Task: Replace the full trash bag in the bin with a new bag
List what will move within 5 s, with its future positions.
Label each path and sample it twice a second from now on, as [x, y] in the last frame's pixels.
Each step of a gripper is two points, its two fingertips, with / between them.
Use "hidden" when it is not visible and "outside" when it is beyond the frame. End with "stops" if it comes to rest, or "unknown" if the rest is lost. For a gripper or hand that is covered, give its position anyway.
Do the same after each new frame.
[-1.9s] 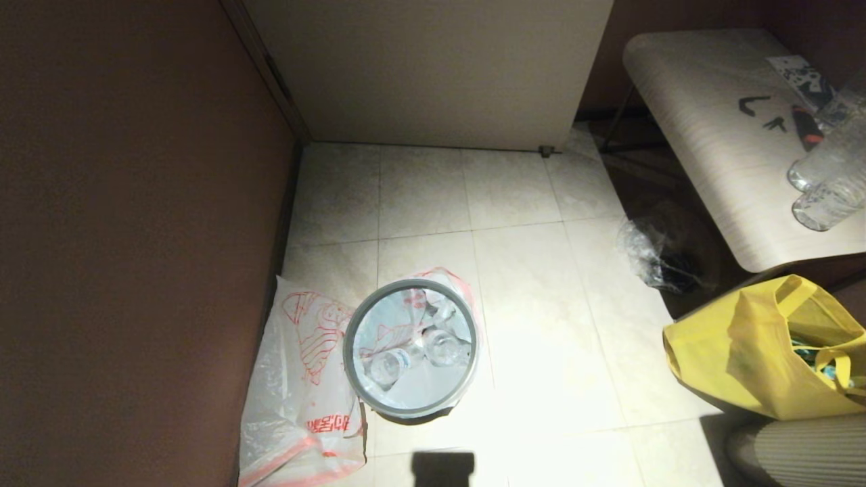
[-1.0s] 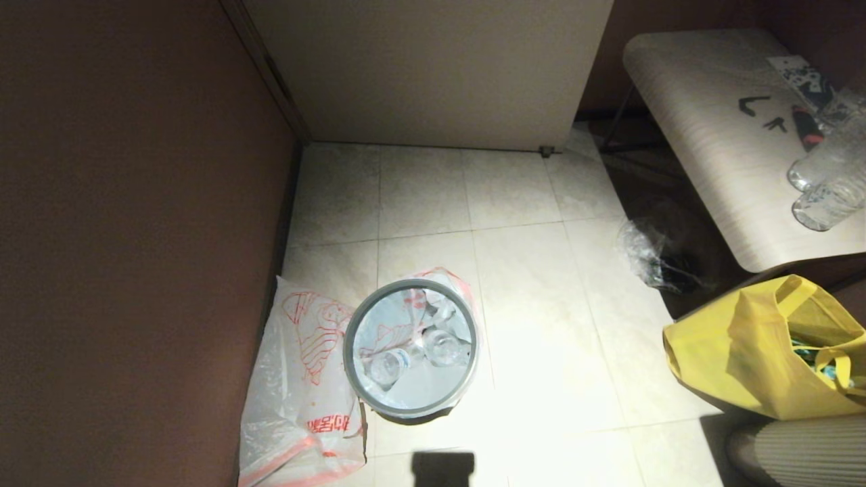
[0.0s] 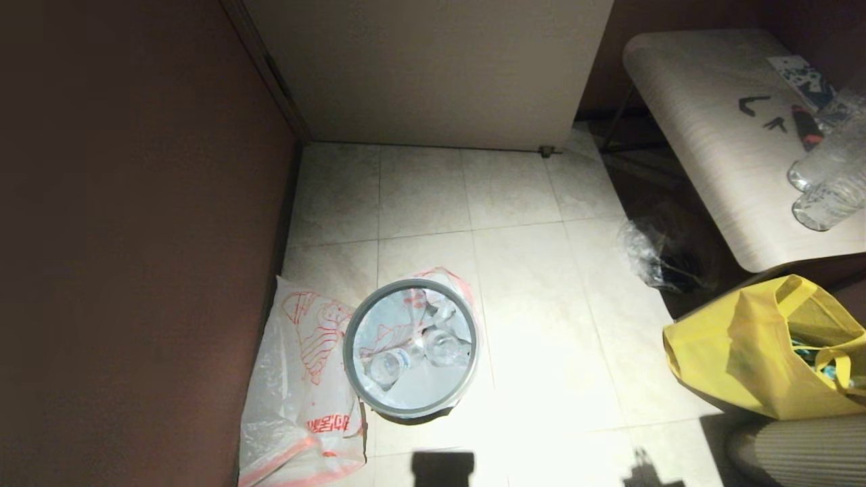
gray bin rim ring: [410, 348] [410, 348] [410, 348] [410, 348] [410, 348] [410, 348] [410, 348] [410, 353] [418, 349] [436, 331] [455, 313]
robot's right gripper: outside [788, 263]/[789, 262] [593, 276]/[595, 275] [524, 308]/[534, 305] [472, 332]/[508, 317] [455, 330]/[499, 313] [466, 321]/[483, 314] [471, 316]/[472, 315] [469, 314]/[471, 314] [469, 320]/[470, 320] [478, 306]/[480, 306]

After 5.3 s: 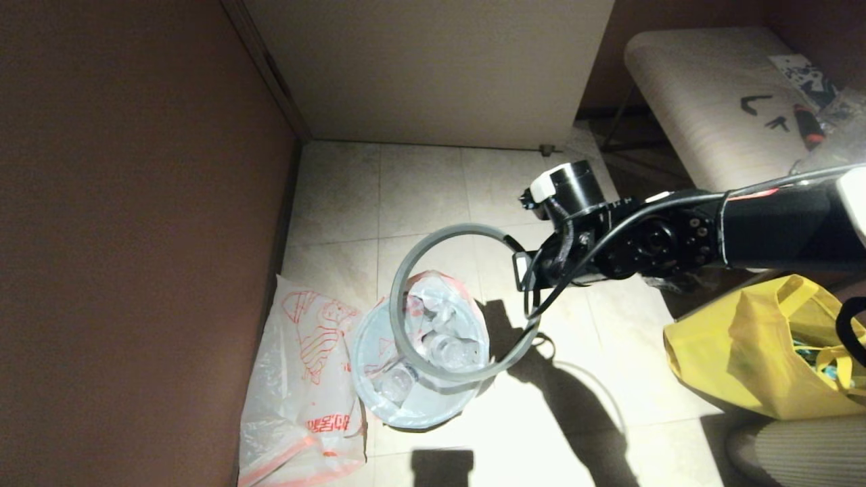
gray bin rim ring: [465, 303] [534, 298] [595, 311] [603, 368] [600, 405] [580, 420] [572, 423] stops
robot's right gripper: [530, 270]/[531, 270] [613, 255]/[614, 255] [652, 300]/[654, 300] [658, 355]/[660, 355] [656, 391]/[658, 391] [643, 403]/[672, 402] [608, 377]/[651, 372] [555, 312]/[594, 304] [518, 252]/[519, 251] [462, 266]/[463, 265] [444, 282]/[449, 277]

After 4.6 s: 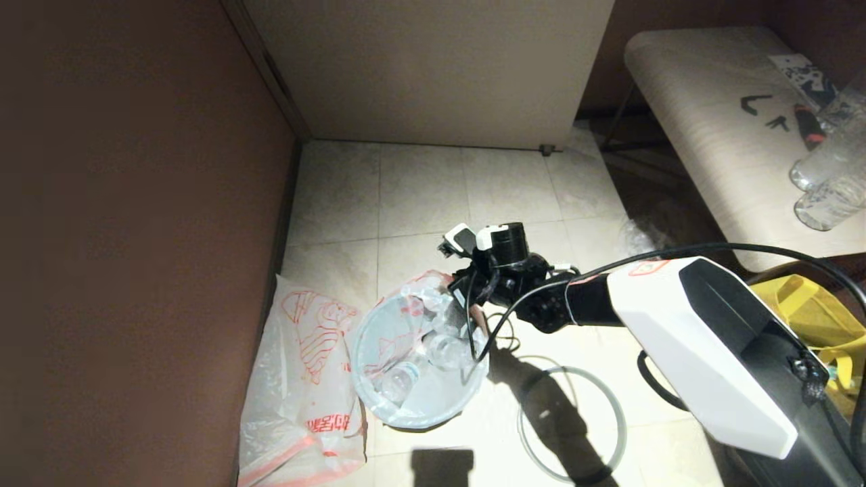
white trash bag with bottles: [417, 352] [417, 352] [417, 352] [417, 352] [417, 352] [417, 352] [415, 355] [414, 357] [408, 354] [402, 359] [398, 363]
round black trash bin: [418, 358] [418, 358] [418, 358] [418, 358] [418, 358] [418, 358] [416, 362] [415, 364] [409, 359] [399, 364] [394, 367]
robot's right gripper: [455, 271]/[456, 270] [445, 282]/[456, 273] [443, 294]/[469, 271] [457, 292]/[490, 268] [478, 299]/[496, 290] [491, 327]/[492, 327] [479, 386]/[479, 385] [453, 432]/[454, 432] [418, 421]/[418, 421] [380, 436]/[381, 435] [391, 473]/[392, 472]

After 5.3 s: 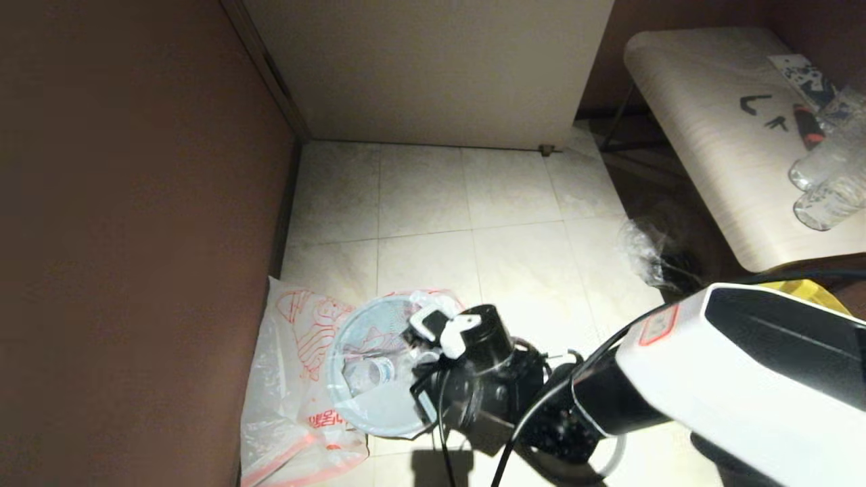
white trash bag with bottles: [398, 363] [398, 363] [398, 363] [398, 363] [398, 363] [398, 363] [398, 363] [397, 363] [393, 363] [387, 365] [381, 371]
robot's right gripper: [416, 366]/[417, 365] [455, 287]/[456, 287] [443, 281]/[463, 271] [454, 295]/[486, 278] [448, 306]/[485, 285] [454, 315]/[469, 305] [453, 302]/[453, 301] [439, 318]/[440, 318] [412, 328]/[412, 328] [385, 331]/[386, 331] [360, 325]/[361, 325]

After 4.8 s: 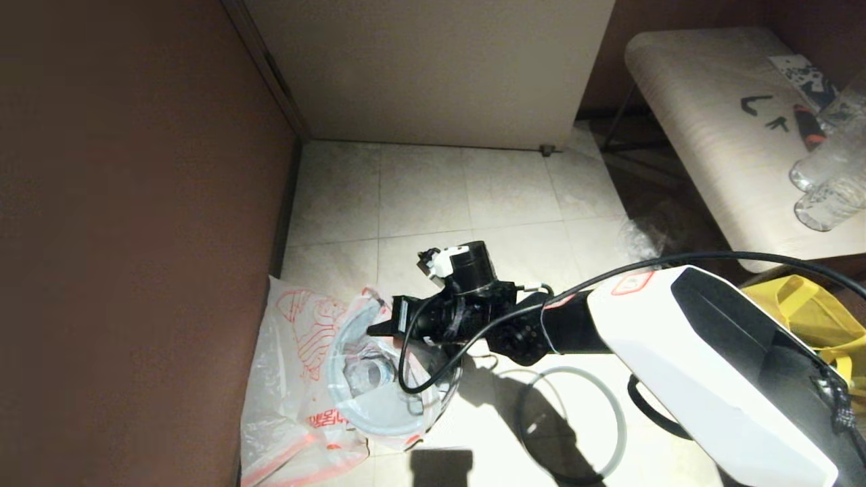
white trash bag with bottles: [384, 368] [375, 374] [355, 360] [393, 245] [466, 161] [530, 183] [544, 231] [543, 262] [543, 273] stops
robot's right gripper: [368, 329]/[369, 329] [340, 322]/[341, 322] [299, 284]/[300, 284] [317, 93]/[318, 95] outside [572, 66]/[573, 67] [601, 185]/[602, 185] [608, 251]/[610, 251] [596, 247]/[626, 247] [597, 252]/[640, 263] [642, 239]/[644, 240]

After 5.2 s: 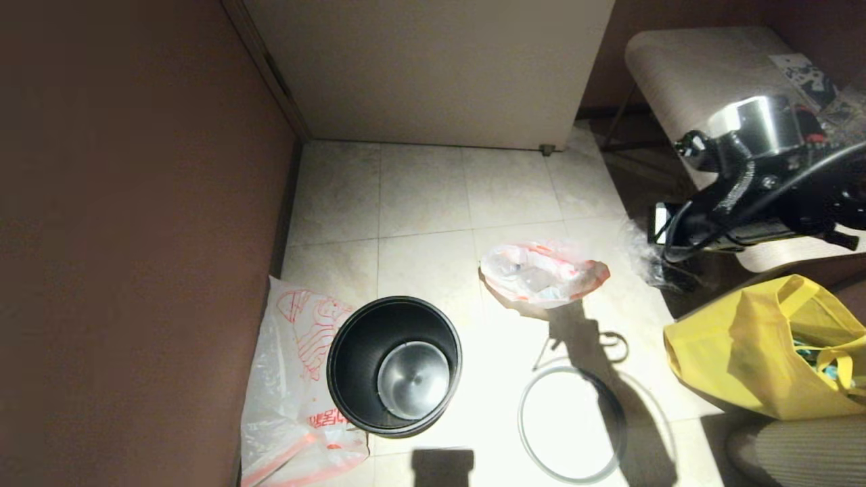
robot's right gripper: [653, 233]/[654, 234] [709, 254]/[711, 253] outside outside outside outside outside outside stops

